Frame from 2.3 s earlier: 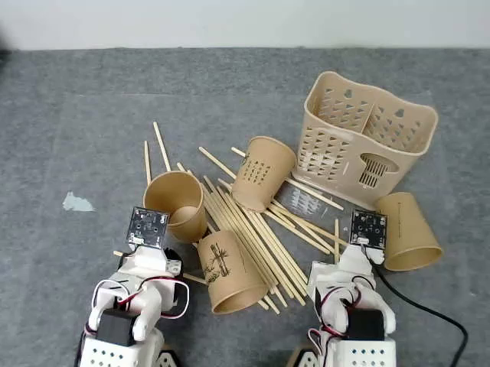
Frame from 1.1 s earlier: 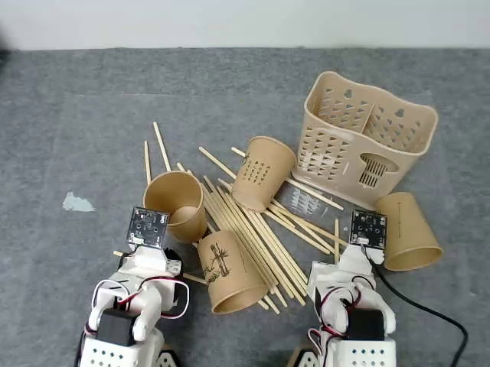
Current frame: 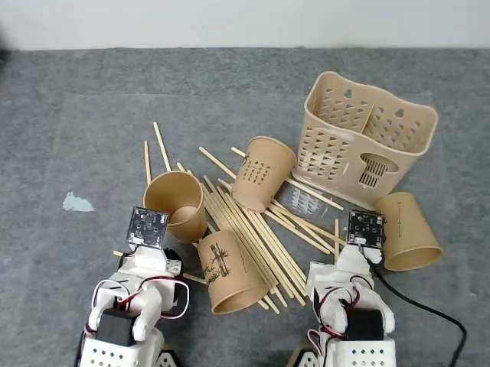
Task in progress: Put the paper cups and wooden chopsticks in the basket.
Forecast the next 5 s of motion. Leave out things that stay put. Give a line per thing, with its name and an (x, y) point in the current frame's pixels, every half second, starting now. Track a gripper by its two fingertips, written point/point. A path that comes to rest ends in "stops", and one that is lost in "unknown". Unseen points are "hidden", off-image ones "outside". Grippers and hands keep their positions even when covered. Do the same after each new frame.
brown paper cup: (407, 232) (407, 232) (407, 232) (411, 234) (421, 237) (432, 240) (479, 212) (484, 163) (457, 132) (429, 121) (406, 127)
right gripper: (352, 252)/(358, 252) (350, 240)/(364, 240) (364, 238)/(389, 240) (395, 247)/(422, 254) (401, 243)/(429, 254) (408, 239)/(435, 254) (451, 218)/(466, 231) (449, 181)/(462, 193) (433, 146)/(443, 152) (429, 129)/(437, 134) (416, 126)/(424, 131)

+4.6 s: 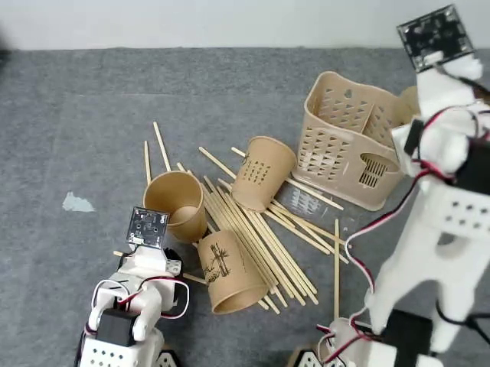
brown paper cup: (423, 120) (402, 128) (394, 135) stops
brown paper cup with bamboo print: (231, 272) (231, 272) (231, 272) (231, 272) (231, 272) (231, 272) (231, 272) (224, 273) (234, 282) (290, 221) (384, 156)
brown paper cup: (176, 206) (176, 206) (176, 206) (176, 206) (176, 206) (176, 206) (176, 206) (176, 206) (165, 210) stops
wooden chopstick: (178, 273) (178, 273) (178, 273) (178, 273) (178, 273) (178, 273) (178, 273) (178, 273) (164, 295) (146, 314) (144, 317)
wooden chopstick: (217, 265) (217, 265) (217, 265) (217, 265) (217, 265) (217, 265) (217, 265) (217, 265) (203, 276) stops
right gripper: (429, 126)/(436, 131) (413, 126)/(421, 131) (397, 123)/(420, 129) (370, 130)/(399, 125) (304, 199)/(327, 185) (262, 257)/(281, 234) (245, 275)/(262, 246) (237, 284)/(245, 259) (258, 290)/(263, 282) (318, 234)/(325, 227) (413, 165)/(422, 158)

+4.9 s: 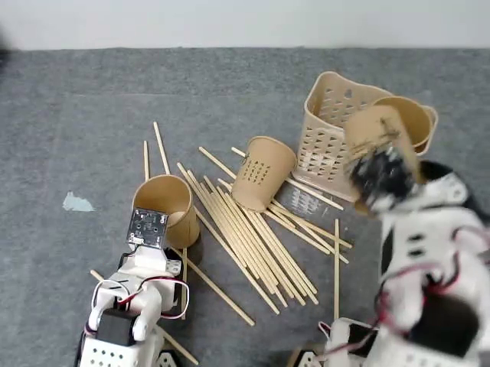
brown paper cup with bamboo print: (383, 159) (390, 144) (397, 130) stops
brown paper cup: (166, 211) (166, 211) (166, 211) (166, 211) (166, 211) (166, 211) (166, 211) (166, 211) (184, 201) (276, 139) (357, 94)
right gripper: (412, 168)/(420, 161) (420, 150)/(428, 147) (427, 131)/(435, 132) (411, 125)/(425, 126) (366, 133)/(388, 131) (270, 165)/(292, 159) (188, 196)/(209, 191) (183, 207)/(200, 203) (207, 200)/(214, 199) (300, 147)/(307, 148) (382, 109)/(389, 111)

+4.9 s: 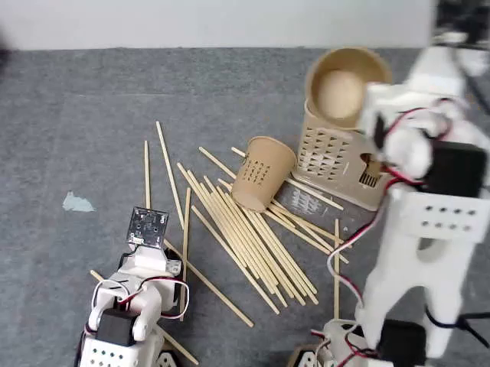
brown paper cup: (349, 89) (389, 112) (415, 124) (416, 116) (409, 112) (401, 122) stops
left gripper: (157, 246)/(163, 247) (158, 246)/(164, 247) (154, 240)/(159, 241) (146, 225)/(151, 226) (146, 218)/(152, 219) (145, 209)/(157, 211) (148, 186)/(179, 195) (186, 181)/(235, 200) (227, 174)/(271, 195) (238, 178)/(278, 202) (235, 185)/(274, 211)
right gripper: (374, 106)/(382, 107) (411, 122)/(418, 125) (432, 136)/(440, 141) (432, 131)/(439, 135) (429, 113)/(440, 118) (422, 125)/(440, 133) (408, 152)/(430, 159) (391, 167)/(412, 172) (388, 171)/(409, 176) stops

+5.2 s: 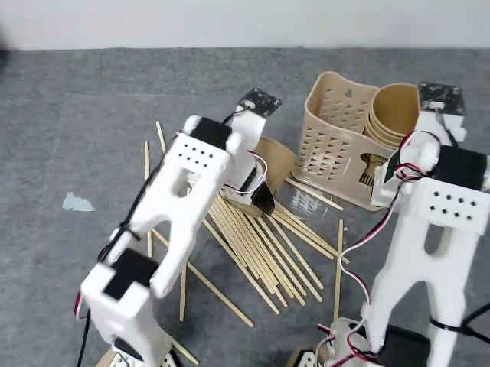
brown paper cup with printed text: (259, 175) (245, 172) (229, 188) (214, 208) (184, 191) (169, 179) (171, 180) (171, 180) (178, 174) (221, 152) (332, 118)
left gripper: (232, 187)/(272, 214) (216, 193)/(261, 217) (198, 209)/(249, 236) (182, 223)/(240, 254) (155, 205)/(218, 228) (143, 195)/(207, 211) (144, 193)/(207, 211) (145, 193)/(207, 212) (145, 191)/(211, 215) (142, 191)/(214, 218) (131, 198)/(205, 216)
right gripper: (387, 172)/(408, 177) (397, 188)/(420, 192) (356, 201)/(380, 193) (286, 205)/(315, 180) (240, 212)/(271, 169) (225, 244)/(237, 184) (203, 240)/(208, 178) (179, 221)/(181, 166) (180, 202)/(181, 175) (217, 177)/(221, 167) (305, 149)/(310, 139)

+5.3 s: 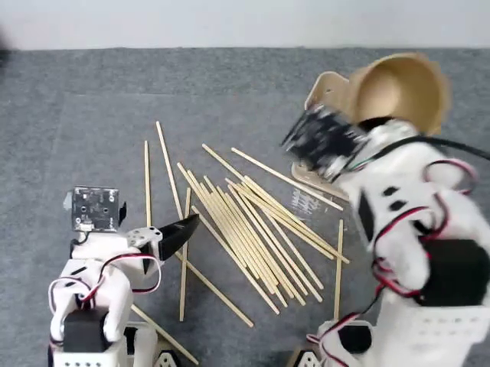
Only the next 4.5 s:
brown paper cup with printed text: (398, 98) (432, 87) (433, 87) (420, 104) (410, 111) (404, 117) stops
left gripper: (125, 202)/(199, 215) (129, 211)/(200, 219) (134, 216)/(201, 223) stops
right gripper: (358, 133)/(363, 122) (395, 106)/(401, 98) (410, 92)/(417, 84) (415, 89)/(443, 72) (402, 97)/(431, 86) (388, 94)/(419, 87) (374, 92)/(394, 89) (368, 96)/(379, 94) (371, 101)/(381, 100) (374, 106)/(383, 106)

